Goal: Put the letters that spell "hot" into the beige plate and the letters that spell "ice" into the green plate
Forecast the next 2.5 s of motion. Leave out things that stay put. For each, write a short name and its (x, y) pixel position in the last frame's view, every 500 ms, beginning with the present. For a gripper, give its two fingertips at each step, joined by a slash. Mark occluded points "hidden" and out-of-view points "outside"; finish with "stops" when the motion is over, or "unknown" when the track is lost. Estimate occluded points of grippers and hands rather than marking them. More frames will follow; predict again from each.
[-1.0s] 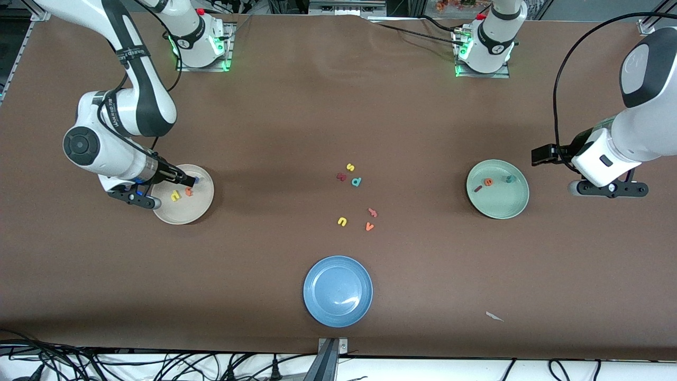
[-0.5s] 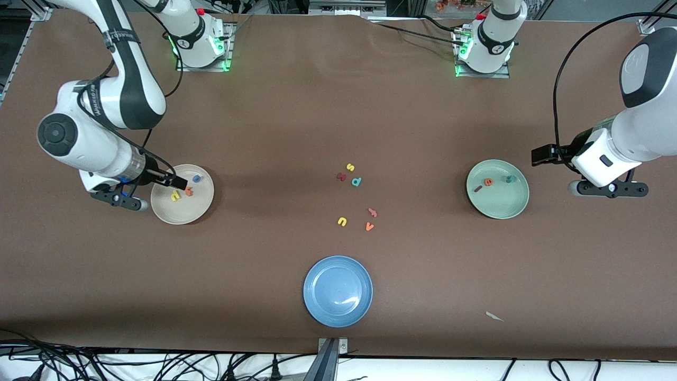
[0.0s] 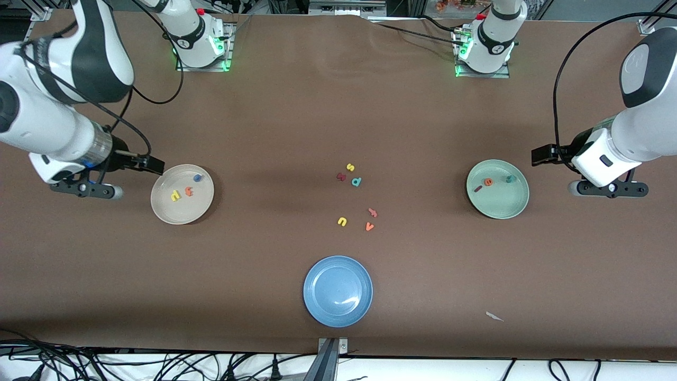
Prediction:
robot's right gripper: (126, 166)/(161, 172) (97, 159)/(137, 158) (98, 159)/(138, 157) (107, 159)/(145, 155) stops

